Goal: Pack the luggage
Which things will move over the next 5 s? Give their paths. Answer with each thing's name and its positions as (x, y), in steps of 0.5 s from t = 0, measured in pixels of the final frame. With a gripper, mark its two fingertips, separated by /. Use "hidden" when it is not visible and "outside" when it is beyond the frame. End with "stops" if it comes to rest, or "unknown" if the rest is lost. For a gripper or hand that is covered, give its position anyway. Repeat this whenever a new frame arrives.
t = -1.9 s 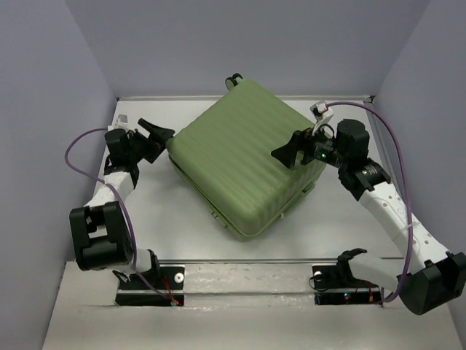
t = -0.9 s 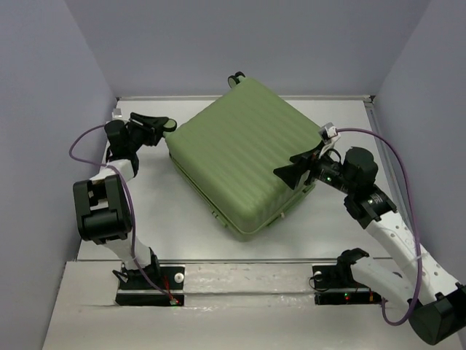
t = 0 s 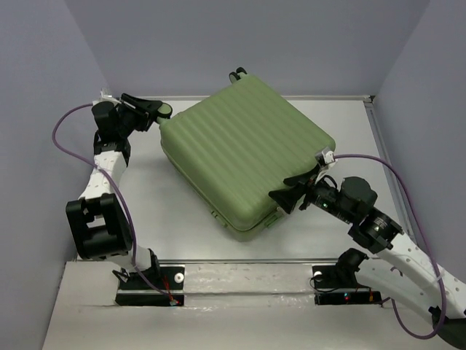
robot's left gripper: (158, 111)/(161, 101) (157, 102)/(159, 92) (157, 120)/(158, 110) (162, 130)/(163, 120) (133, 130)/(140, 111) (171, 183)/(175, 180) (194, 198)/(195, 198) (214, 219)/(215, 219) (219, 220)/(220, 220) (222, 219)/(223, 219) (230, 215)/(230, 215)
robot's right gripper: (269, 192)/(283, 181) (275, 186)/(292, 176) (290, 192)/(300, 186) (284, 210)/(287, 209) (275, 207)/(277, 205) (274, 208)/(281, 203) (271, 209)/(279, 205) (272, 206)/(276, 203) (270, 206)/(276, 202) (269, 201)/(271, 200) (265, 213)/(265, 213)

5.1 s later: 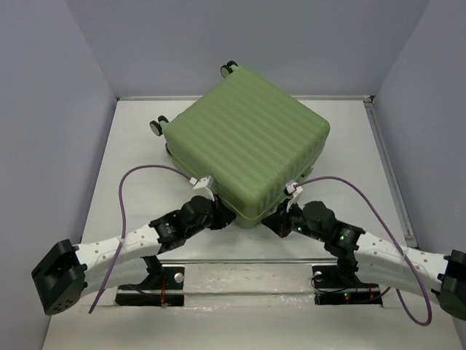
green hard-shell suitcase: (244, 144) (271, 136) (275, 137) (275, 138) (274, 144) (274, 151) (268, 151) (240, 148) (212, 144) (220, 140) (224, 137)
robot's left gripper: (234, 213)/(234, 213) (251, 199)/(254, 199) (176, 134)/(195, 128) (183, 124)/(199, 112) (192, 117)/(205, 104) (197, 119)/(208, 107) (200, 115)/(207, 105) (167, 133)/(172, 123) (131, 166)/(134, 155) (151, 166)/(155, 157) (155, 164)/(160, 156)
robot's right gripper: (261, 222)/(261, 222) (257, 213)/(257, 213) (250, 215)/(250, 215) (248, 218)/(248, 218) (245, 228)/(245, 228) (245, 235)/(245, 235) (245, 235)/(245, 235) (251, 232)/(251, 232) (253, 213)/(253, 213) (275, 191)/(275, 191) (271, 193)/(271, 193)

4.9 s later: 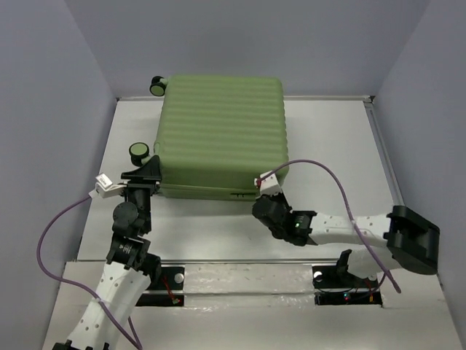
green hard-shell suitcase: (219, 137) (245, 137) (251, 137) (251, 137) (251, 137) (251, 137) (251, 137) (252, 137) (253, 135) (253, 136) (246, 140)
robot's left gripper: (155, 164)/(160, 156) (184, 174)/(190, 169) (198, 182)/(198, 182) (199, 184)/(199, 184) (199, 184)/(199, 184) (191, 179)/(191, 179) (169, 176)/(187, 168) (175, 172)/(187, 167) (186, 170)/(191, 169) (199, 171)/(199, 171) (204, 159)/(204, 159)
robot's right gripper: (269, 194)/(269, 194) (233, 215)/(233, 215) (251, 202)/(258, 199) (290, 197)/(302, 197) (290, 184)/(301, 183) (296, 183)/(298, 183) (288, 185)/(298, 184) (290, 187)/(294, 186) (287, 186)/(288, 186) (222, 197)/(223, 196) (180, 195)/(181, 194)

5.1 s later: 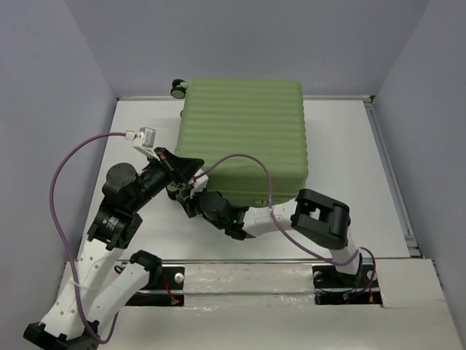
green hard-shell suitcase: (241, 141) (253, 155) (253, 155) (253, 155) (253, 155) (253, 154) (251, 153) (247, 152) stops
robot's left gripper: (203, 159)/(203, 159) (190, 141)/(211, 142) (155, 138)/(175, 128) (157, 127)/(172, 115) (165, 121)/(176, 110) (168, 118)/(175, 110) (164, 128)/(171, 120) (161, 162)/(170, 154) (175, 160)/(181, 158) (217, 192)/(231, 201) (239, 217)/(258, 230)
robot's right gripper: (176, 198)/(177, 197) (205, 246)/(217, 228) (252, 217)/(272, 210) (267, 216)/(286, 212) (266, 220)/(285, 217) (267, 219)/(286, 216) (285, 196)/(300, 198) (298, 170)/(311, 172) (290, 196)/(292, 195) (272, 224)/(278, 219) (266, 229)/(273, 224)

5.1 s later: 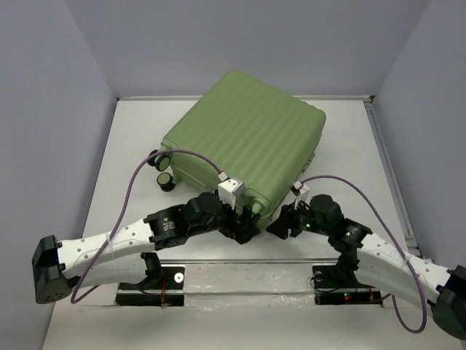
green hard-shell suitcase: (245, 151) (245, 151) (245, 151) (248, 150) (248, 148) (248, 142) stops
robot's left gripper: (240, 217)/(259, 230) (247, 214)/(263, 224) (253, 212)/(268, 221) (266, 212)/(280, 218) (271, 210)/(281, 213) (275, 199)/(286, 200) (258, 176)/(280, 184) (160, 173)/(188, 170) (148, 161)/(176, 160) (155, 149)/(182, 152) (151, 146)/(178, 149)
robot's right gripper: (265, 229)/(273, 224) (263, 221)/(270, 216) (266, 219)/(266, 219) (259, 225)/(259, 225) (253, 222)/(253, 222) (244, 204)/(244, 204) (264, 213)/(264, 213) (254, 228)/(267, 219) (252, 242)/(266, 231) (250, 247)/(264, 234) (250, 248)/(264, 235)

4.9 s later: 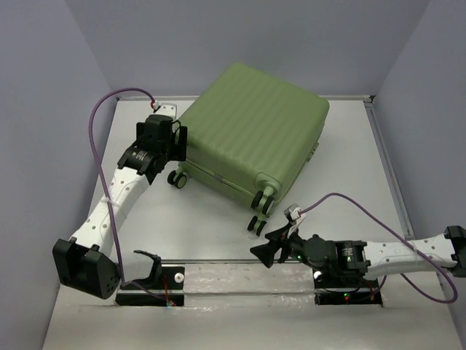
green hard-shell suitcase: (248, 141) (248, 141) (250, 141) (260, 143) (253, 139) (254, 136) (264, 136) (264, 136) (266, 132) stops
robot's left gripper: (151, 147)/(178, 150) (160, 147)/(178, 150) (164, 149)/(184, 151) (191, 161)/(202, 163) (193, 168)/(204, 168) (201, 172)/(211, 170) (216, 176)/(223, 172) (217, 172)/(223, 168) (221, 169)/(227, 165) stops
robot's right gripper: (250, 247)/(264, 235) (250, 247)/(264, 234) (269, 228)/(269, 228) (318, 177)/(318, 177) (308, 150)/(311, 150) (309, 129)/(328, 129) (309, 185)/(309, 185) (301, 195)/(306, 195) (305, 183)/(313, 184) (309, 181)/(316, 183) (310, 174)/(317, 176)

